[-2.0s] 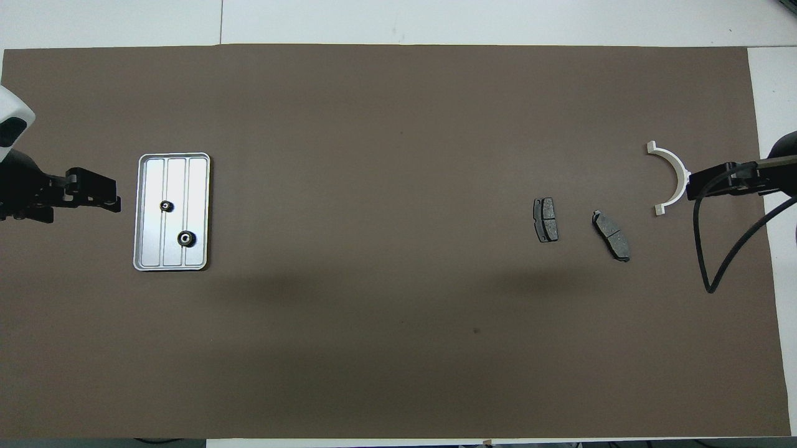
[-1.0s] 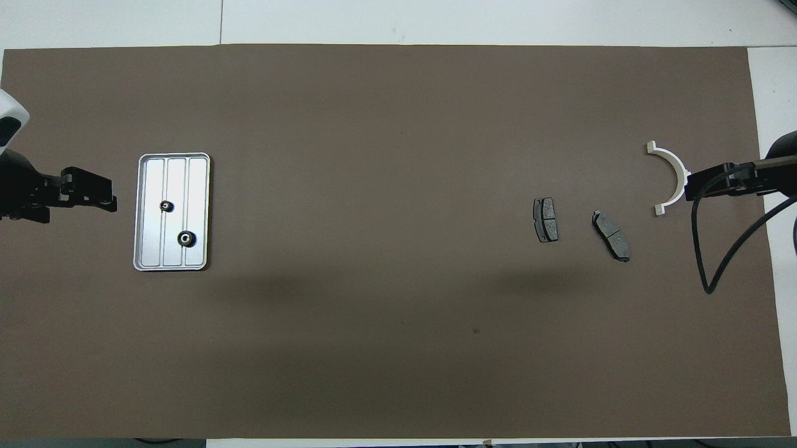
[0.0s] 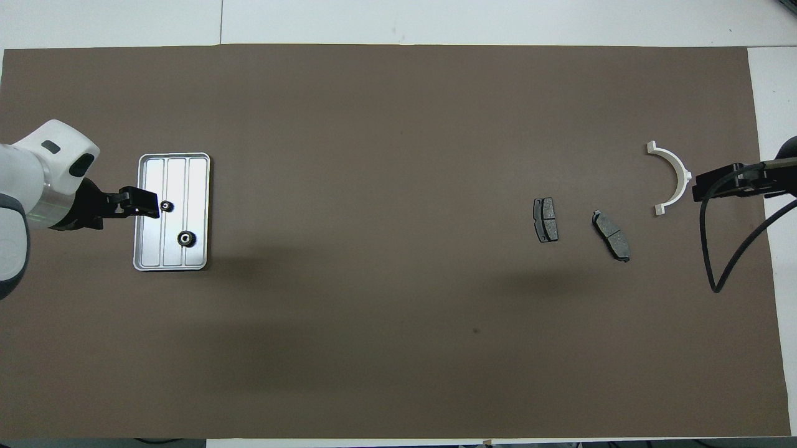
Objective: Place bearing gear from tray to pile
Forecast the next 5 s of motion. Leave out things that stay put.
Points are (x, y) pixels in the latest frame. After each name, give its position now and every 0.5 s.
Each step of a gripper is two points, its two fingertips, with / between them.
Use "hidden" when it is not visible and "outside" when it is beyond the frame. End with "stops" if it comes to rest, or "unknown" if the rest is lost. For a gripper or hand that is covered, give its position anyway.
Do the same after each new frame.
robot's left gripper: (150, 209)/(99, 221) (170, 222)/(127, 234) (183, 221)/(151, 231) (192, 226)/(162, 236) (198, 231)/(168, 240) (196, 231)/(166, 240) (198, 232)/(168, 241) (195, 233)/(174, 239) (192, 229)/(177, 234) (241, 205)/(226, 212) (337, 209)/(322, 219)
robot's right gripper: (765, 190)/(699, 193) (761, 197)/(695, 200) (761, 198)/(695, 202) (757, 199)/(692, 203) (757, 199)/(692, 203) (756, 200)/(691, 204) (753, 204)/(688, 207) stops

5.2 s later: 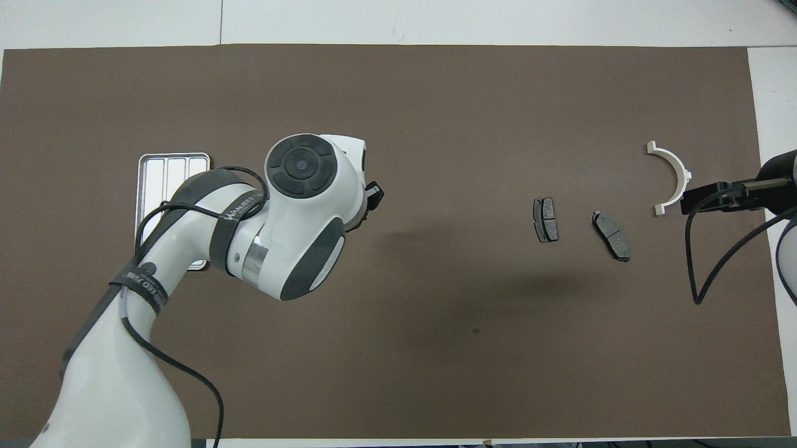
robot's left gripper: (369, 212)/(356, 223) (414, 208)/(402, 219) (423, 219)/(411, 229) (423, 217)/(412, 228) (423, 218)/(412, 229) (424, 217)/(412, 229) (422, 201)/(392, 231) (343, 179)/(307, 206) (238, 194)/(195, 211) (200, 195)/(161, 204) (174, 198)/(141, 204)
robot's right gripper: (751, 202)/(688, 207) (752, 203)/(690, 208) (753, 203)/(690, 208) (754, 203)/(691, 207) (755, 202)/(692, 207) (757, 198)/(694, 203) (757, 198)/(694, 203) (741, 184)/(678, 187) (611, 170)/(552, 168) (484, 198)/(431, 199) (452, 205)/(405, 207)

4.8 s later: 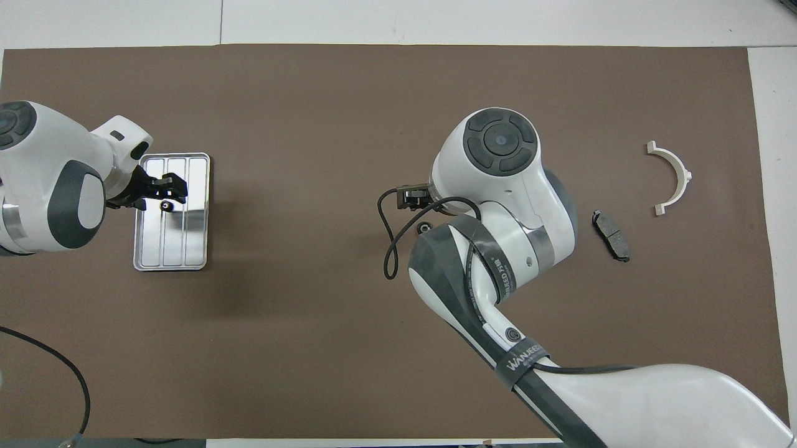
robot's left gripper: (180, 196)/(143, 204) (175, 201)/(144, 206) (173, 203)/(146, 208) (174, 203)/(148, 208) (178, 206)/(151, 211) (176, 206)/(157, 209) (173, 206)/(162, 208) (183, 202)/(172, 205) (273, 197)/(263, 201) (385, 203)/(375, 208) (427, 207)/(418, 212)
robot's right gripper: (464, 203)/(415, 205) (433, 210)/(392, 214) (447, 217)/(409, 220) (448, 221)/(410, 225) (444, 223)/(409, 227) (441, 224)/(410, 228) (433, 225)/(417, 227) (462, 187)/(445, 189) (620, 124)/(602, 128) (637, 144)/(621, 149) (626, 152)/(611, 157)

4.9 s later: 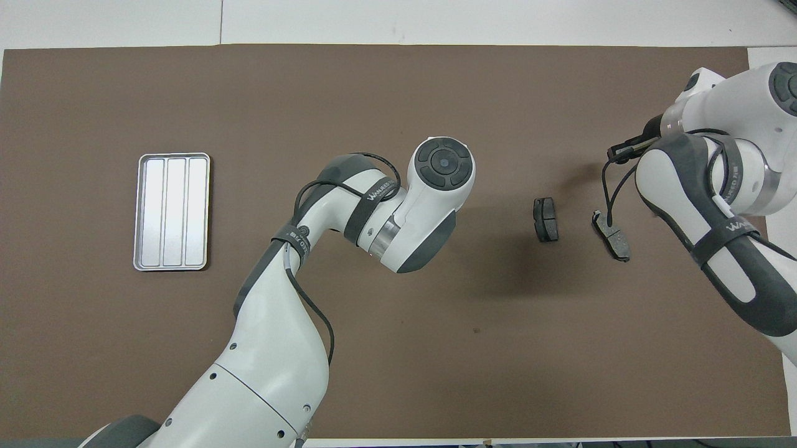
robot's left gripper: (426, 207)/(416, 213) (431, 208)/(422, 214) (429, 210)/(421, 216) (433, 207)/(416, 219) (418, 179)/(384, 207) (330, 155)/(289, 184) (227, 173)/(176, 198) (134, 183)/(78, 207) (125, 194)/(65, 218) stops
robot's right gripper: (627, 151)/(612, 155) (624, 156)/(609, 160) (627, 157)/(612, 162) (627, 159)/(610, 164) (646, 150)/(605, 161) (640, 137)/(593, 146) (629, 139)/(581, 147) (605, 143)/(557, 147) (525, 161)/(476, 159) (439, 208)/(390, 211) (440, 213)/(396, 216)

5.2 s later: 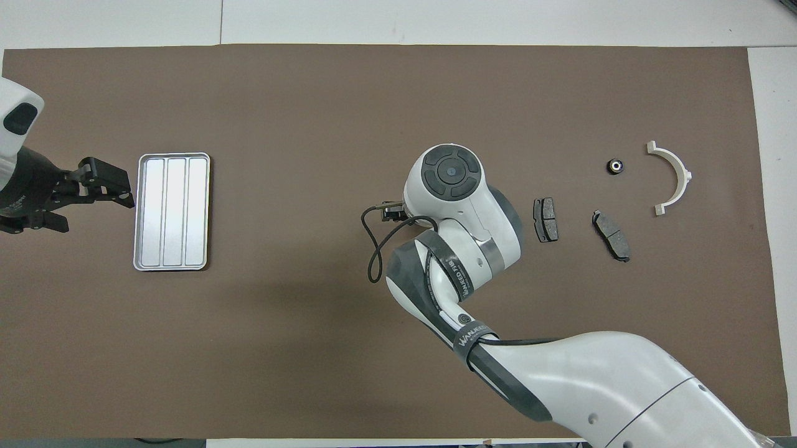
robot's left gripper: (125, 199)/(65, 222) (112, 199)/(52, 224) stops
robot's right gripper: (439, 213)/(398, 216) (451, 208)/(412, 213) (449, 211)/(414, 214) (438, 214)/(425, 215) (447, 201)/(436, 202) (545, 144)/(534, 146) (580, 145)/(569, 148) (588, 153)/(578, 156) (589, 158)/(579, 161) (588, 165)/(573, 170) (613, 148)/(572, 160)

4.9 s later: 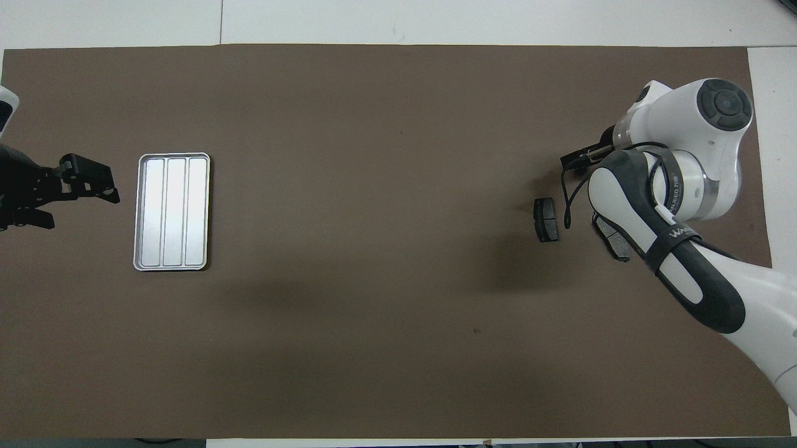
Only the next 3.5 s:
robot's right gripper: (606, 154)/(567, 165) (668, 129)/(617, 143) (756, 158)/(691, 173) (758, 182)/(687, 193) (755, 190)/(683, 200) (778, 192)/(706, 199) (767, 195)/(697, 199) (766, 196)/(697, 199)

